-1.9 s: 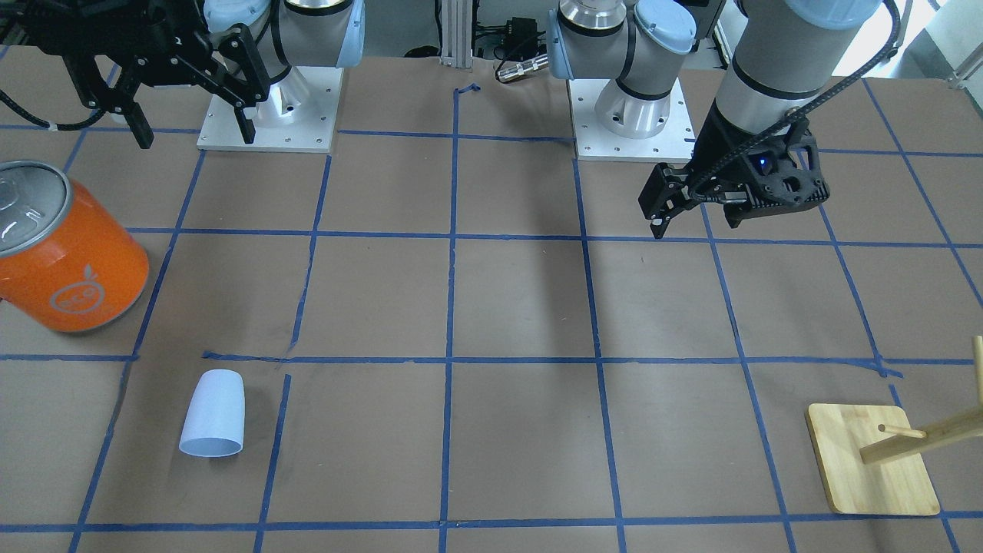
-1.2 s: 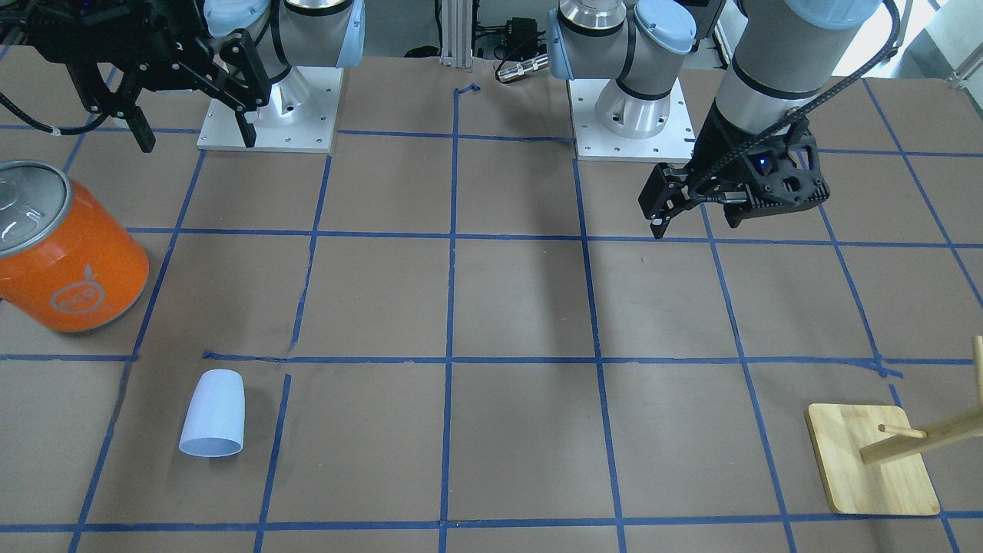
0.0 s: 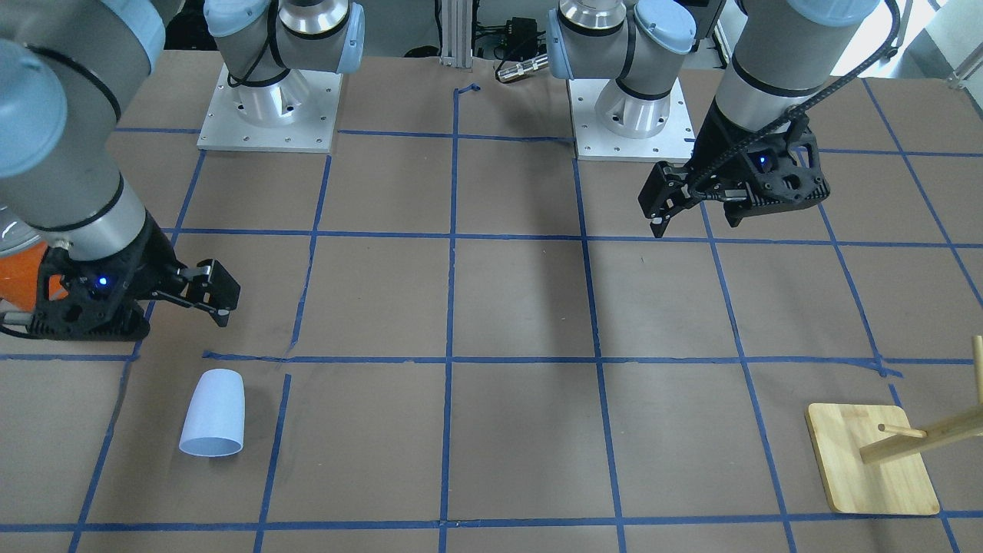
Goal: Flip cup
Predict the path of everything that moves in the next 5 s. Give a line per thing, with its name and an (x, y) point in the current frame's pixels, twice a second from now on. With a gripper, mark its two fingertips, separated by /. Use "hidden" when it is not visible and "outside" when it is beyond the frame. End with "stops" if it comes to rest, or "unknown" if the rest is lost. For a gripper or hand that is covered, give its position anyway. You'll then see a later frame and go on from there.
light blue cup: (214, 415) (214, 415) (214, 415) (214, 415) (214, 415) (215, 415) (215, 414) (216, 414) (233, 412) (261, 410) (330, 399)
robot's right gripper: (223, 318)/(144, 318) (230, 389)/(157, 389) (238, 425)/(169, 427) (229, 430)/(162, 430) (237, 427)/(171, 429) (241, 426)/(176, 431) (244, 435)/(179, 442) (248, 431)/(183, 439) (237, 437)/(196, 444) (234, 439)/(209, 444) (342, 413)/(319, 422)

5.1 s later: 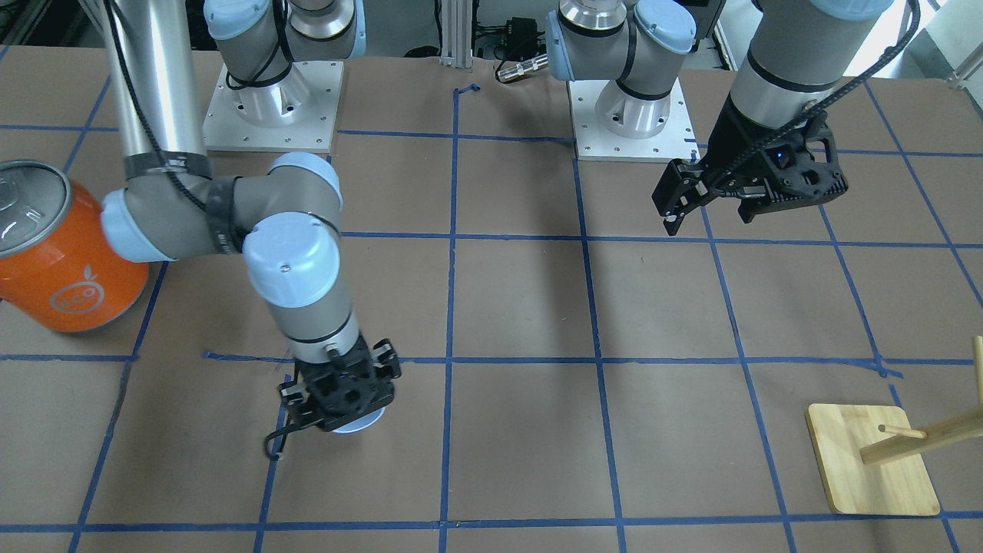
light blue cup: (353, 395) (441, 352) (475, 341) (478, 349) (481, 354) (484, 356) stops
robot's left gripper: (741, 219)/(672, 231) (778, 220)/(710, 232) (781, 220)/(712, 231) (781, 218)/(712, 229) (779, 218)/(711, 228) (778, 215)/(710, 226) (777, 215)/(708, 226) (762, 226)/(696, 235) (704, 283)/(643, 285) (630, 324)/(576, 319) (574, 352)/(525, 345)
robot's right gripper: (367, 404)/(345, 415) (478, 351)/(464, 366) (503, 342)/(498, 360) (507, 346)/(507, 364) (507, 349)/(508, 367) (506, 346)/(507, 375) (507, 330)/(507, 379) (488, 314)/(478, 367) (406, 298)/(364, 352) (353, 218)/(278, 250) (294, 176)/(210, 189)

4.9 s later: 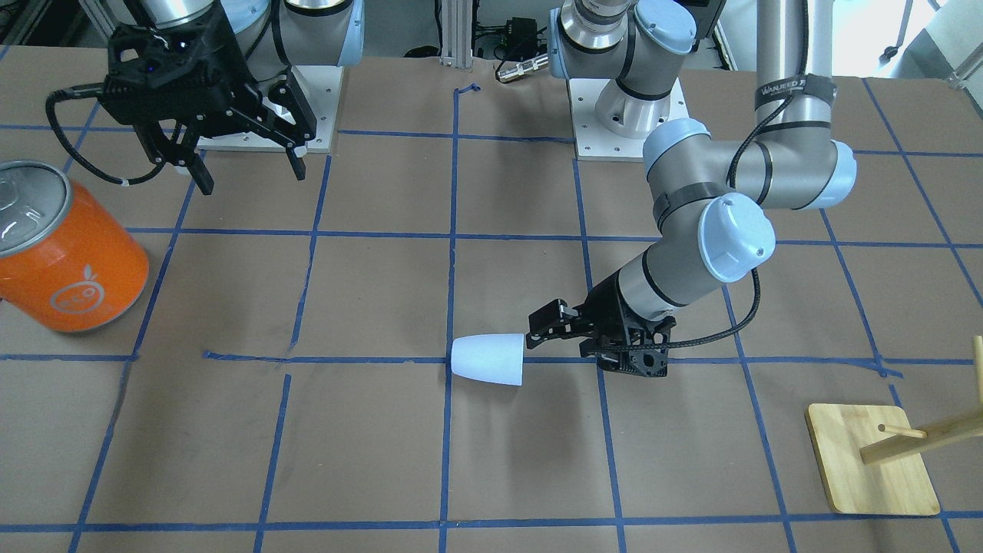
light blue cup: (488, 359) (488, 359) (487, 359) (492, 362) (520, 372) (590, 394) (666, 418) (731, 439) (722, 434) (712, 430) (707, 427)
robot's left gripper: (579, 350)/(530, 343) (541, 365)/(493, 358) (518, 364)/(474, 356) (498, 364)/(479, 361) (511, 376)/(497, 374) (587, 411)/(583, 411) (683, 442)/(678, 442) (706, 445)/(701, 445) (697, 439)/(693, 439) (694, 440)/(688, 440) (707, 432)/(678, 433)
robot's right gripper: (300, 178)/(217, 192) (264, 174)/(178, 182) (255, 181)/(171, 185) (254, 184)/(170, 188) (253, 182)/(169, 186) (251, 181)/(165, 185) (243, 186)/(154, 190) (233, 198)/(141, 202) stops

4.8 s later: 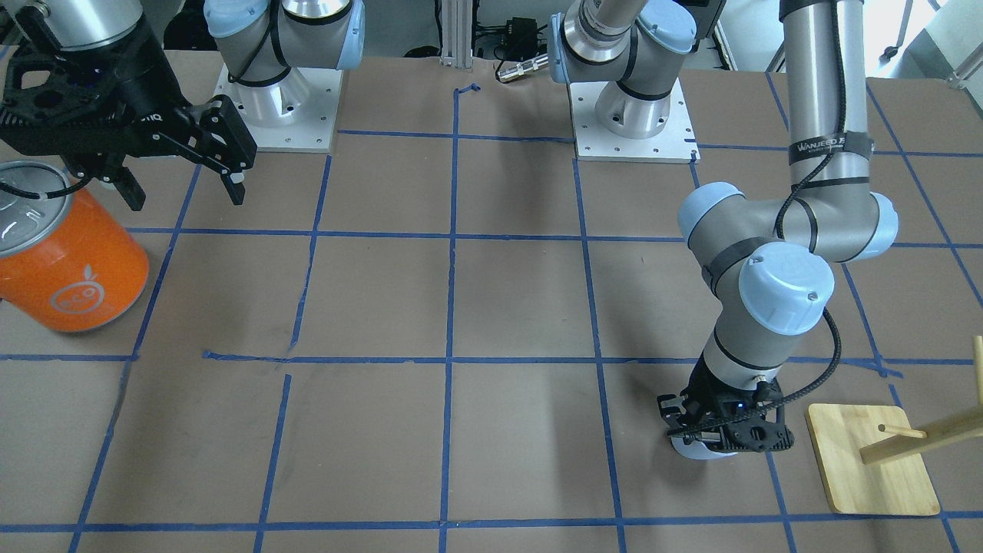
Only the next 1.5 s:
robot's left gripper: (699, 439)/(684, 440) (730, 396)/(671, 397) (765, 279)/(691, 282) (762, 206)/(687, 207)

